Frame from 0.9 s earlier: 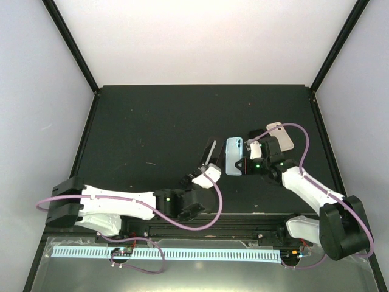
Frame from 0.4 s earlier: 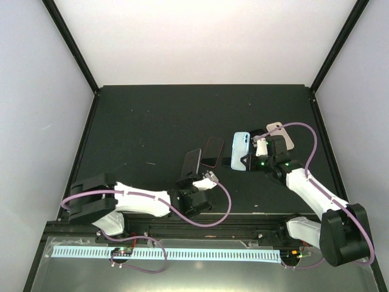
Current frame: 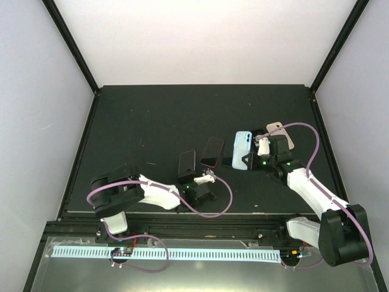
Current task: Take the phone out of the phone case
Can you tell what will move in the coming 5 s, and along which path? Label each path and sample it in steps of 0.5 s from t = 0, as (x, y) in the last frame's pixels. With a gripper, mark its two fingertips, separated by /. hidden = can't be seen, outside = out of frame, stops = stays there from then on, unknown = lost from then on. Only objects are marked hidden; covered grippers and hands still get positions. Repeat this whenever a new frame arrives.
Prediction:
black phone with silver edge: (187, 165) (186, 155) stops
light blue phone case: (242, 150) (243, 150) (244, 149) (244, 147) (247, 147) (249, 148) (253, 144) (259, 139) (256, 144) (254, 147) (255, 148)
robot's left gripper: (189, 167)/(189, 168) (188, 155)/(191, 160) (194, 152)/(200, 163) (185, 154)/(195, 166) (177, 137)/(198, 148) (163, 145)/(185, 154) (144, 143)/(167, 151) stops
robot's right gripper: (243, 159)/(244, 159) (244, 158)/(245, 158) (245, 157)/(245, 157) (247, 152)/(247, 152) (253, 149)/(253, 149) (255, 153)/(256, 153) (258, 150)/(258, 150) (267, 143)/(268, 143) (258, 153)/(258, 152) (258, 151)/(263, 150) (267, 136)/(274, 134)

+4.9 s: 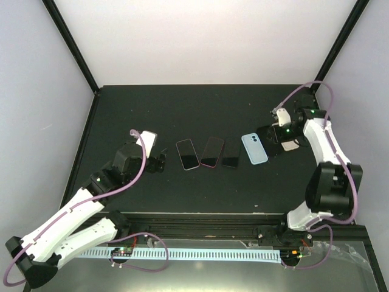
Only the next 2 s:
robot's left gripper: (143, 142)/(166, 151) (136, 136)/(160, 142) (125, 136)/(151, 139) (123, 138)/(149, 140) (122, 138)/(148, 140)
robot's right gripper: (266, 138)/(273, 137) (267, 123)/(289, 119) (270, 128)/(293, 127) (278, 117)/(303, 117) (275, 121)/(299, 120)

